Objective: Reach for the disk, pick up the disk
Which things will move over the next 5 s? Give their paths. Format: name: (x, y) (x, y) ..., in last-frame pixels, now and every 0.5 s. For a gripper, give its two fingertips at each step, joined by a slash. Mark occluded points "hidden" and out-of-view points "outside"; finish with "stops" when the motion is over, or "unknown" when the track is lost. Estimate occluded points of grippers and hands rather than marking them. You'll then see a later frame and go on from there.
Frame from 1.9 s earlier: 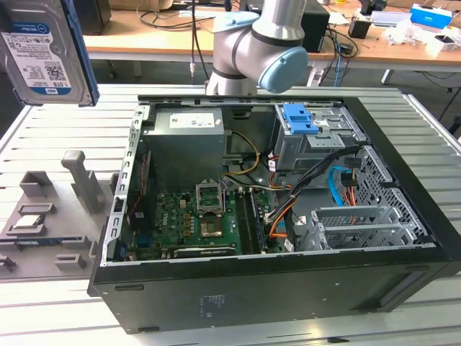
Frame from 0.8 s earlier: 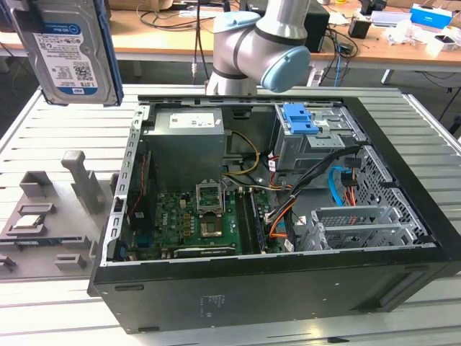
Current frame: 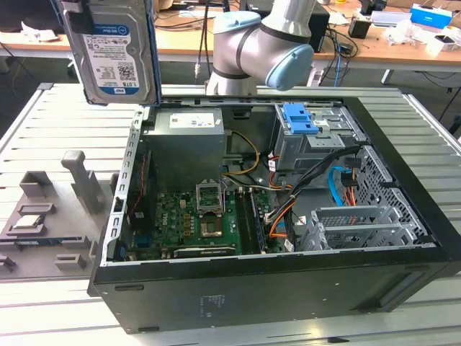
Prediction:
hard disk in blue caddy: (113, 50) (137, 50) (153, 50) (164, 50) (179, 50) (191, 50) (204, 50) (218, 50) (231, 51) (245, 51) (254, 51)
black robot gripper: (84, 32)/(89, 26) (111, 33)/(115, 26) (129, 33)/(132, 27) (140, 34)/(143, 27) (157, 34)/(159, 28) (170, 35)/(172, 29) (184, 36)/(185, 29) (199, 36)/(200, 29) (214, 36)/(214, 30) (229, 37)/(228, 30) (238, 37)/(237, 30)

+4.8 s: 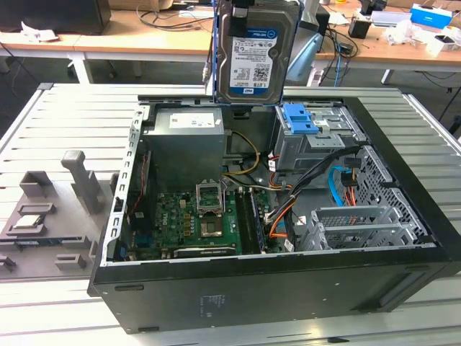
hard disk in blue caddy: (254, 51) (254, 51) (255, 52) (256, 55) (257, 57) (258, 61) (260, 65) (261, 70) (262, 73) (264, 78) (265, 82)
black robot gripper: (238, 37)/(237, 30) (238, 37)/(237, 30) (238, 37)/(238, 31) (238, 39)/(238, 32) (239, 41)/(238, 34) (239, 45)/(239, 38) (241, 49)/(240, 42) (242, 54)/(241, 47) (243, 57)/(242, 50) (244, 62)/(243, 55) (246, 66)/(245, 58)

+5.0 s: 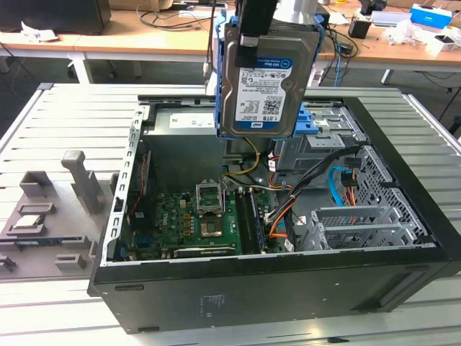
hard disk in blue caddy: (265, 82) (267, 87) (269, 92) (271, 97) (273, 103) (275, 108) (277, 114) (279, 120) (281, 125) (284, 132) (287, 141)
black robot gripper: (246, 66)/(245, 58) (247, 72)/(246, 64) (248, 77)/(247, 69) (249, 82)/(248, 74) (251, 89)/(249, 80) (252, 95)/(251, 86) (254, 102)/(252, 92) (255, 108)/(254, 98) (257, 113)/(255, 103) (259, 121)/(257, 110) (261, 130)/(260, 119)

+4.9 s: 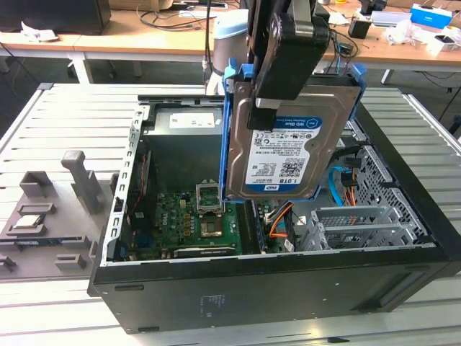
hard disk in blue caddy: (287, 140) (288, 145) (291, 152) (295, 161) (298, 169) (301, 178) (305, 186) (311, 181) (324, 172) (332, 170) (340, 167)
black robot gripper: (261, 129)/(259, 118) (262, 135)/(261, 123) (264, 144)/(262, 132) (266, 154)/(264, 141) (269, 163)/(267, 150) (272, 173)/(269, 159) (275, 182)/(273, 168) (283, 178)/(280, 163) (300, 169)/(296, 155) (310, 166)/(306, 152) (321, 163)/(316, 150)

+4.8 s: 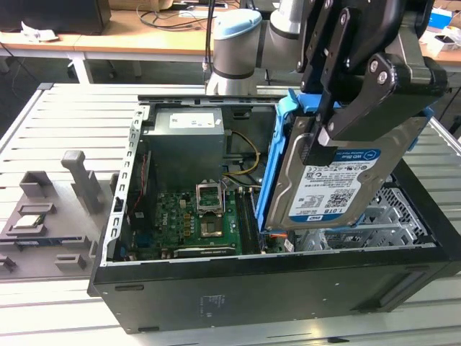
hard disk in blue caddy: (337, 168) (344, 165) (351, 163) (358, 160) (362, 159) (365, 159) (368, 160) (370, 162) (370, 165) (369, 167) (369, 169)
black robot gripper: (317, 164)/(313, 151) (326, 162)/(321, 148) (335, 159)/(330, 145) (344, 156)/(339, 143) (349, 156)/(343, 142) (352, 156)/(346, 143) (356, 157)/(349, 144) (357, 159)/(351, 146) (358, 162)/(351, 149) (358, 165)/(351, 152) (357, 168)/(351, 155)

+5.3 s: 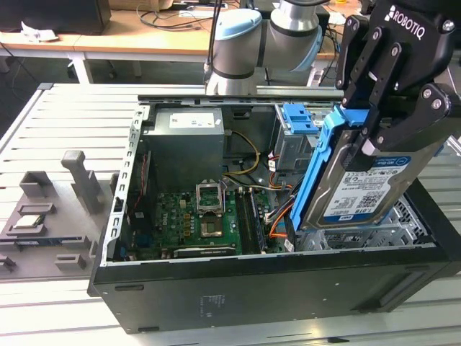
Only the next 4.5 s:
hard disk in blue caddy: (368, 172) (368, 173) (369, 172) (371, 167) (377, 165) (383, 163) (384, 165) (385, 166) stops
black robot gripper: (357, 171)/(350, 158) (358, 172)/(351, 160) (359, 171)/(353, 159) (362, 166)/(356, 154) (370, 163)/(363, 151) (377, 161)/(370, 150) (379, 163)/(371, 151) (380, 165)/(373, 153) (382, 167)/(375, 155) (383, 168)/(376, 156)

